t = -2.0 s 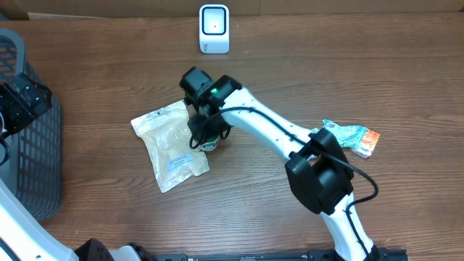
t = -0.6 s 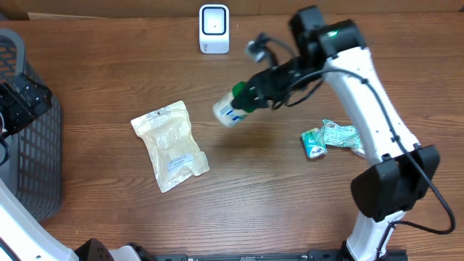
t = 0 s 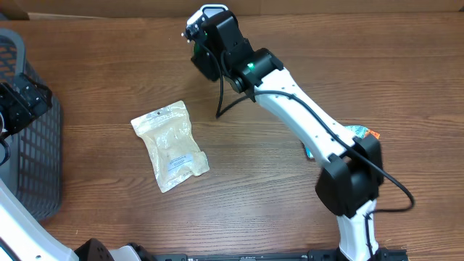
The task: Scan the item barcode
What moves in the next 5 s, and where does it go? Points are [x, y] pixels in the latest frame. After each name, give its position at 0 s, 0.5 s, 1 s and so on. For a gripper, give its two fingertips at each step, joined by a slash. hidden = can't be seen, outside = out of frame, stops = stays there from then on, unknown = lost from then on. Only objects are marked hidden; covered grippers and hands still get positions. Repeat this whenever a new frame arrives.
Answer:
small jar with green lid: [207, 52] hidden hidden [212, 7] [208, 2] [212, 45] [260, 94] [291, 99] [322, 103] [328, 104] [328, 104]
robot's right gripper: [201, 54]/[217, 38] [220, 5]/outside [216, 16]/outside [216, 15]/outside [209, 19]/[219, 1] [212, 54]/[227, 39] [256, 93]/[276, 84] [307, 89]/[328, 91] [317, 102]/[340, 106] [309, 75]/[338, 81] [245, 107]/[277, 112]

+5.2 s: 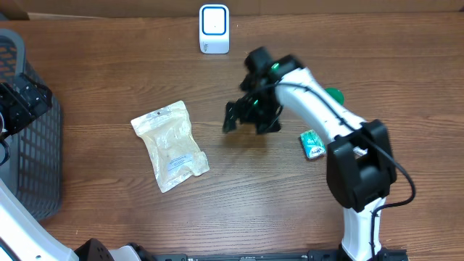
cream food pouch with brown label: [170, 146] [170, 146] [170, 146] [169, 145] [167, 145] [165, 144] [176, 145] [190, 146] [193, 146] [187, 148] [196, 149]
robot's right gripper: [226, 132]/[256, 132] [207, 153]/[234, 150] [204, 153]/[231, 151] [198, 153]/[220, 153] [178, 174]/[193, 173] [187, 172]/[187, 172] [219, 165]/[219, 165] [236, 137]/[251, 133] [213, 141]/[231, 138] [199, 147]/[214, 146] [182, 159]/[182, 159]

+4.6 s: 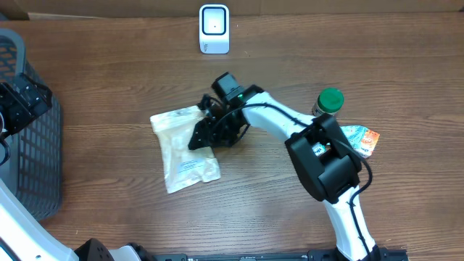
cream food pouch with brown label: [186, 149] [198, 150] [210, 151] [220, 152] [220, 152] [220, 152] [226, 149] [231, 148] [231, 151] [192, 141] [195, 141]
robot's right gripper: [192, 148]/[206, 146] [183, 160]/[183, 160] [225, 153]/[225, 153] [250, 139]/[251, 139] [197, 149]/[220, 139] [194, 154]/[220, 138] [213, 154]/[228, 144] [223, 152]/[228, 148] [222, 151]/[222, 151] [190, 137]/[190, 137] [195, 136]/[195, 136]

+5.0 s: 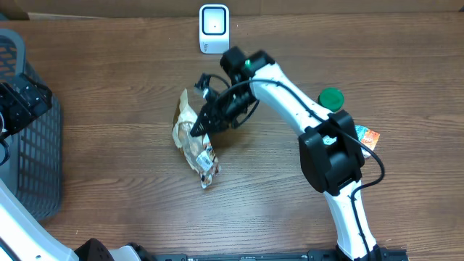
cream food pouch with brown label: [195, 141] [207, 152] stops
robot's left gripper: [7, 125]/[47, 94] [7, 125]/[47, 94] [7, 125]/[47, 94] [7, 125]/[47, 94] [7, 125]/[47, 94] [7, 125]/[47, 94] [7, 125]/[47, 94] [7, 125]/[47, 94] [7, 125]/[47, 94] [6, 124]/[46, 93] [42, 101]/[54, 90]
robot's right gripper: [195, 136]/[195, 136] [220, 138]/[230, 138] [226, 136]/[242, 134] [228, 138]/[246, 136] [227, 138]/[247, 136] [226, 138]/[247, 135] [225, 137]/[246, 134] [224, 137]/[246, 134] [224, 138]/[247, 135] [223, 138]/[249, 136] [259, 100]/[288, 98]

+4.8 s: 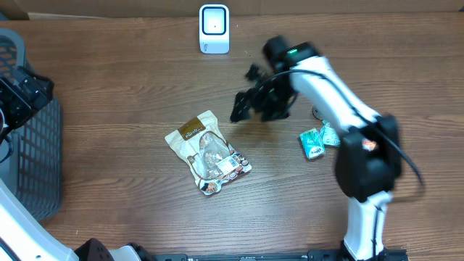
cream food pouch with brown label: [208, 153] [208, 153] [208, 153] [207, 152] [196, 144] [189, 139] [188, 139] [187, 142] [195, 161] [201, 167] [204, 167]
robot's left gripper: [14, 118]/[49, 85] [134, 97]/[134, 97] [238, 154]/[239, 154] [247, 182]/[247, 182] [250, 157]/[250, 157] [175, 99]/[175, 99] [172, 106]/[172, 106] [172, 117]/[172, 118] [170, 149]/[170, 149] [194, 160]/[194, 160] [198, 141]/[198, 141]
robot's right gripper: [235, 120]/[262, 118] [292, 95]/[324, 93] [312, 93]/[345, 97] [312, 94]/[345, 99] [313, 96]/[346, 100] [313, 96]/[346, 101] [312, 98]/[344, 102] [311, 99]/[343, 104] [288, 114]/[319, 117] [261, 152]/[281, 156] [235, 171]/[249, 175]

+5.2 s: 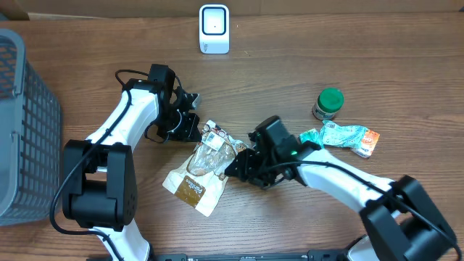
cream food pouch with brown label: [204, 167] [203, 167] [194, 160] [194, 160] [194, 160] [194, 159] [194, 157] [196, 151] [200, 138] [204, 125] [214, 103]
robot's left gripper: [198, 139]/[198, 139] [193, 139]/[193, 139] [193, 147]/[193, 147] [189, 145]/[189, 145] [180, 134]/[180, 134] [183, 155]/[183, 155] [190, 154]/[190, 154] [189, 156]/[189, 156] [168, 116]/[173, 115] [146, 118]/[175, 114] [111, 112]/[145, 111]
robot's right gripper: [227, 175]/[239, 179] [219, 172]/[226, 175] [217, 156]/[223, 158] [218, 156]/[225, 159] [206, 158]/[213, 161] [206, 158]/[211, 160] [204, 156]/[210, 158] [205, 163]/[205, 163] [216, 154]/[216, 155] [214, 131]/[214, 131] [215, 115]/[215, 115]

